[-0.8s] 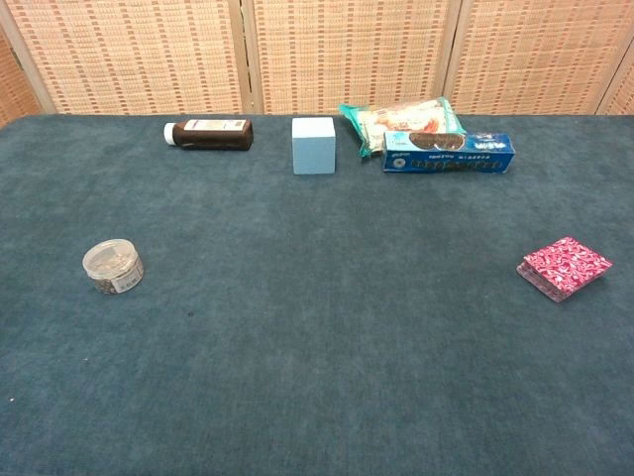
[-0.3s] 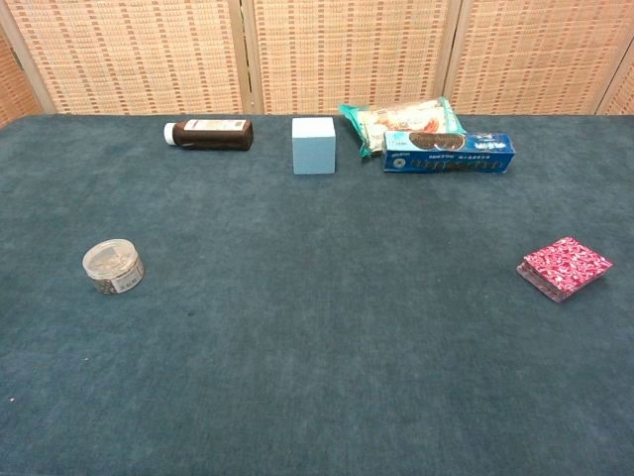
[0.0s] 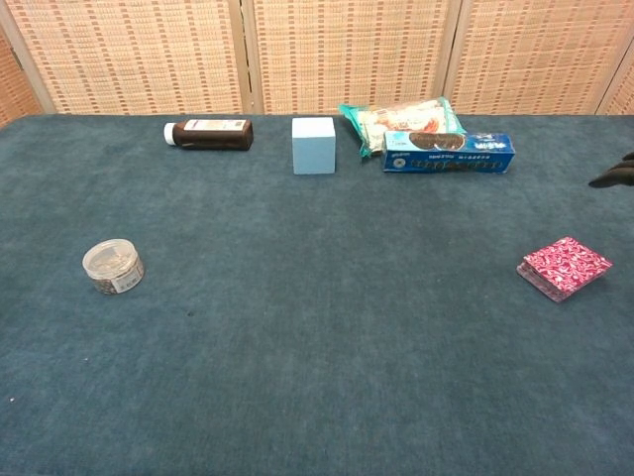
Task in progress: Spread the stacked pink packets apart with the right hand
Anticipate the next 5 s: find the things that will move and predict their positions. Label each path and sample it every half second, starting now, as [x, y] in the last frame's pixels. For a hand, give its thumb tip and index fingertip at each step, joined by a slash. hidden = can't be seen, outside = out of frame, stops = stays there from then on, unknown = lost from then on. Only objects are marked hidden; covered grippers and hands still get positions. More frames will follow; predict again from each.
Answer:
pink patterned packet: [568, 264] [568, 264] [568, 264] [568, 263] [567, 260] [541, 283] [506, 331] [502, 342] stops
right robot hand: [632, 246]/[589, 184] [615, 285]/[543, 229] [598, 285]/[540, 241] [588, 284]/[540, 248] [585, 281]/[538, 244] [563, 303]/[511, 264] [539, 345]/[466, 295] [571, 323]/[478, 255] [609, 273]/[528, 211] [593, 290]/[536, 248] [584, 289]/[539, 255]

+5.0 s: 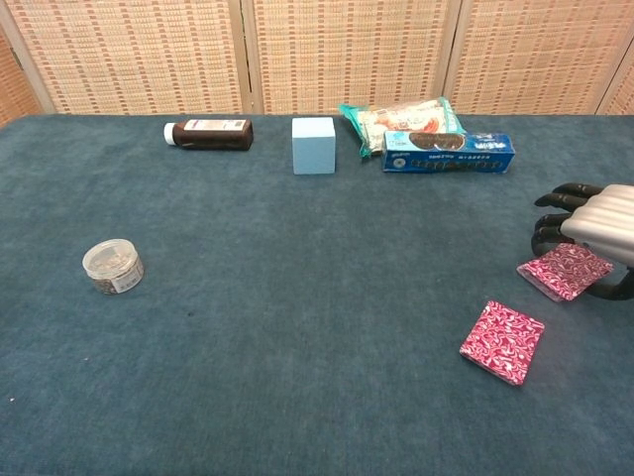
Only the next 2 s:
pink patterned packet: [568, 270] [565, 271] [573, 280] [588, 304] [620, 373]
right robot hand: [584, 289]/[539, 255] [582, 289]/[535, 256] [592, 298]/[538, 261] [607, 324]/[550, 281] [632, 397]/[586, 348]

